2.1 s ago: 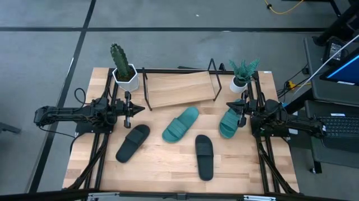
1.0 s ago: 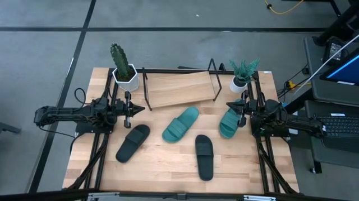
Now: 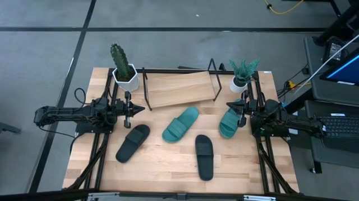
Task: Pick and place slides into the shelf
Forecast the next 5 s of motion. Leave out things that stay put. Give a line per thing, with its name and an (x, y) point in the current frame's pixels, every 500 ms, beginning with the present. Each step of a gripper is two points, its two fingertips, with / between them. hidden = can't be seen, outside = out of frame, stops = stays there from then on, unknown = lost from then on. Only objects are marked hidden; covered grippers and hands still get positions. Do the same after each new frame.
robot's left gripper: (145, 108)/(145, 108) (145, 108)/(145, 108) (145, 108)/(145, 108) (145, 108)/(145, 108) (145, 108)/(145, 108) (145, 108)/(145, 108) (145, 108)/(145, 108) (145, 107)/(145, 107) (151, 104)/(151, 104) (159, 112)/(159, 112) (163, 127)/(163, 127)

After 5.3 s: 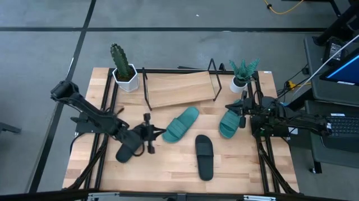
robot's left gripper: (167, 130)/(167, 130) (173, 134)/(173, 134) (174, 134)/(174, 134) (175, 129)/(175, 129) (174, 126)/(174, 131) (175, 130)/(175, 134) (177, 134)/(176, 138) (175, 132)/(174, 135) (174, 128)/(173, 132) (175, 126)/(174, 130) (179, 129)/(179, 129)

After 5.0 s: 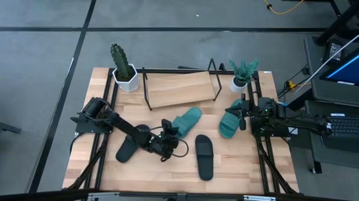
teal slide sandal: (185, 124) (188, 112) (191, 100) (195, 90) (197, 88) (195, 88) (197, 89) (200, 89) (204, 89) stops
robot's left gripper: (179, 129)/(179, 129) (184, 123)/(184, 123) (186, 100)/(186, 100) (188, 91)/(188, 91) (194, 87)/(194, 87) (195, 88)/(195, 88) (198, 93)/(198, 94) (203, 94)/(204, 97) (206, 92)/(207, 96) (207, 92)/(207, 95) (199, 98)/(199, 98)

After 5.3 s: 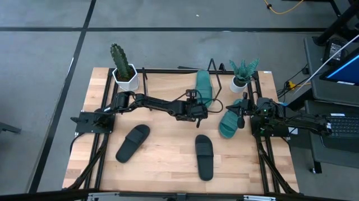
robot's left gripper: (195, 100)/(195, 100) (195, 103)/(195, 103) (196, 104)/(196, 104) (199, 103)/(199, 103) (198, 99)/(198, 99) (193, 95)/(193, 95) (180, 108)/(180, 108) (172, 115)/(172, 115) stops
robot's right gripper: (226, 107)/(226, 107) (226, 107)/(226, 107) (226, 107)/(226, 107) (226, 107)/(226, 107) (225, 108)/(225, 107) (227, 108)/(227, 108) (228, 109)/(228, 108) (222, 110)/(222, 110) (223, 120)/(223, 120) (229, 130)/(229, 130) (233, 134)/(233, 134)

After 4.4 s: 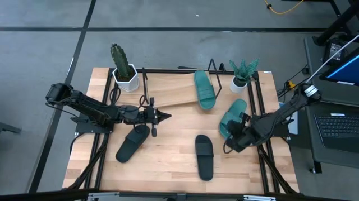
robot's right gripper: (229, 129)/(229, 129) (233, 133)/(233, 133) (230, 133)/(232, 130) (228, 130)/(232, 125) (228, 127)/(232, 123) (229, 127)/(232, 122) (229, 126)/(230, 126) (229, 129)/(230, 128) stops

